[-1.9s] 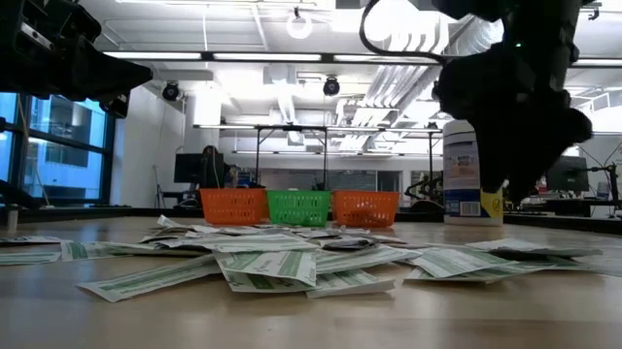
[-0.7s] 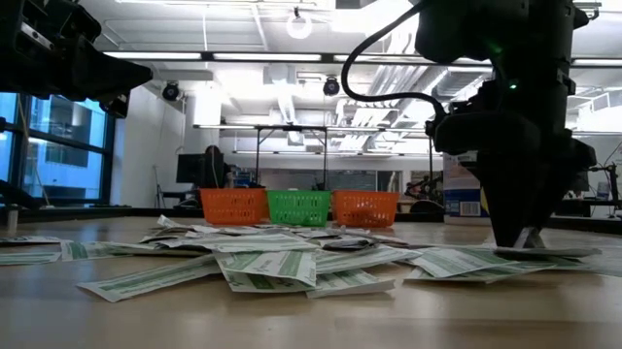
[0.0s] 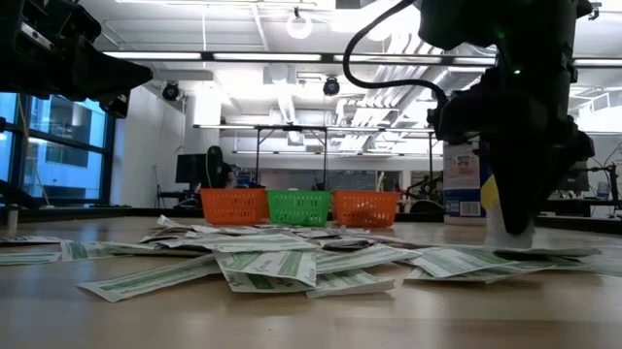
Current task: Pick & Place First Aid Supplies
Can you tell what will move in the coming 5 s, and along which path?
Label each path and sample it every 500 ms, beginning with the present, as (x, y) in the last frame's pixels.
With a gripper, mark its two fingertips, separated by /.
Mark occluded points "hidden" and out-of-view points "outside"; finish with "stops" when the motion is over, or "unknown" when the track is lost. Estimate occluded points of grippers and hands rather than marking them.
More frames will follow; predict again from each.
white bandage packet: (509, 229) (473, 173) (407, 120) (363, 149) (357, 178) (361, 197) (362, 207) stops
robot's right gripper: (515, 232)/(516, 232) (480, 153)/(480, 154) (401, 109)/(401, 109) (366, 151)/(366, 151) (359, 183)/(359, 183) (358, 184)/(365, 187) (351, 168)/(370, 175) (374, 139)/(393, 149) (429, 153)/(448, 169) (454, 164)/(484, 187) (416, 202)/(461, 221)

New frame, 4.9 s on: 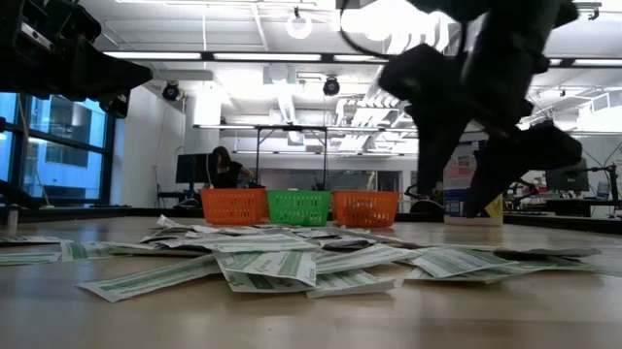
green and white bandage packet: (455, 247) (455, 247) (455, 247) (469, 243) (470, 234) (425, 187) (389, 165) (376, 176) (365, 187) (363, 194) (360, 201)
robot's right gripper: (421, 195)/(464, 216) (421, 211)/(470, 219) (433, 247)/(485, 248) (460, 273)/(492, 271) (478, 247)/(481, 246) (434, 183)/(434, 183) (387, 154)/(387, 154) (381, 172)/(381, 172) (367, 183)/(368, 183) (367, 186)/(370, 187) (361, 170)/(369, 172)

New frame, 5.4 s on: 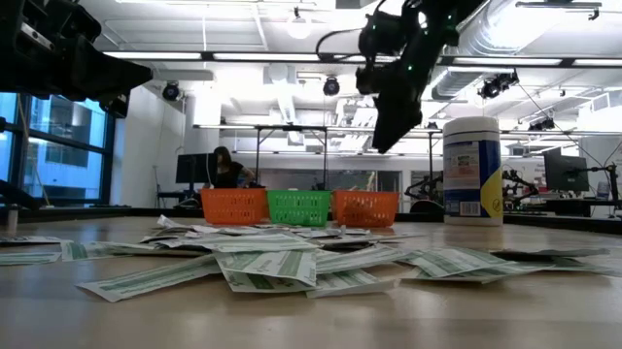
green and white bandage packet: (437, 254) (437, 254) (437, 254) (437, 254) (437, 254) (437, 253) (435, 249) (440, 245) (427, 220) (401, 177) (357, 157)
robot's right gripper: (375, 148)/(381, 152) (389, 139)/(394, 145) (402, 132)/(413, 140) (413, 145)/(434, 158) (381, 189)/(422, 207) (357, 241)/(401, 249) (428, 256)/(467, 252) (438, 257)/(461, 255) (425, 214)/(427, 215) (399, 160)/(400, 160) (353, 147)/(353, 147)

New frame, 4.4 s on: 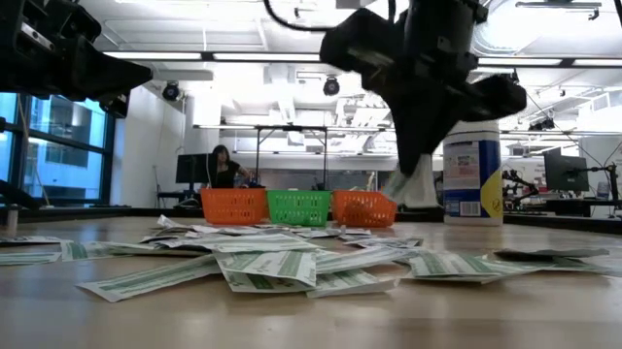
green and white bandage packet: (411, 182) (359, 156) (348, 162) (354, 177) (359, 192) (363, 205) stops
robot's right gripper: (409, 171)/(409, 171) (360, 148)/(361, 148) (350, 156)/(351, 156) (367, 163)/(368, 163) (372, 175)/(372, 174) (367, 175)/(369, 171) (359, 168)/(365, 167) (358, 161)/(372, 166) (375, 151)/(401, 161) (379, 168)/(414, 179) (359, 214)/(396, 222)

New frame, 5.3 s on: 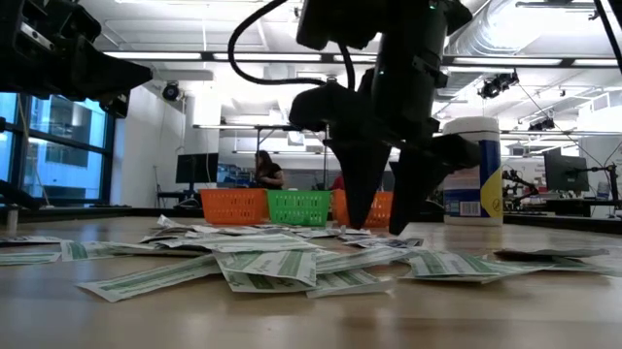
small wipe sachet: (387, 242) (387, 242) (392, 239) (391, 238) (371, 201) (352, 163) (333, 158) (316, 165) (308, 185) (304, 204) (303, 207)
robot's right gripper: (359, 226)/(394, 231) (359, 249)/(394, 251) (385, 269)/(401, 268) (389, 269)/(390, 269) (366, 203)/(366, 203) (346, 162)/(346, 162) (318, 133)/(318, 133) (321, 168)/(321, 168) (310, 182)/(311, 183) (301, 179)/(317, 185) (294, 155)/(316, 166)

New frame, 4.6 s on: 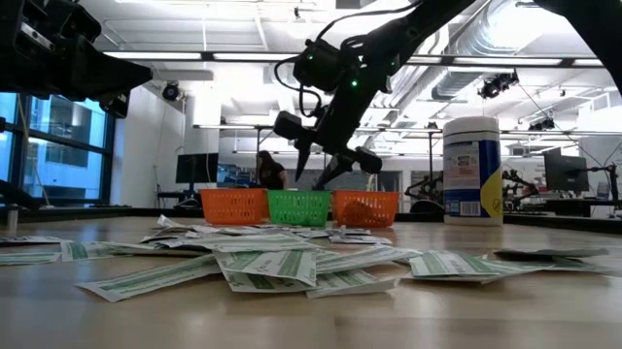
small white sachet: (348, 232) (348, 232) (348, 232) (348, 232) (348, 232) (348, 232) (345, 230) (344, 212) (349, 172) (354, 133) (354, 127)
robot's right gripper: (298, 178)/(315, 186) (293, 150)/(315, 162) (291, 154)/(311, 167) (332, 184)/(354, 195) (361, 205)/(364, 204) (356, 223)/(353, 219) (367, 252)/(366, 248) (373, 246)/(373, 246) (388, 153)/(388, 153) (362, 128)/(362, 128) (356, 126)/(356, 126)

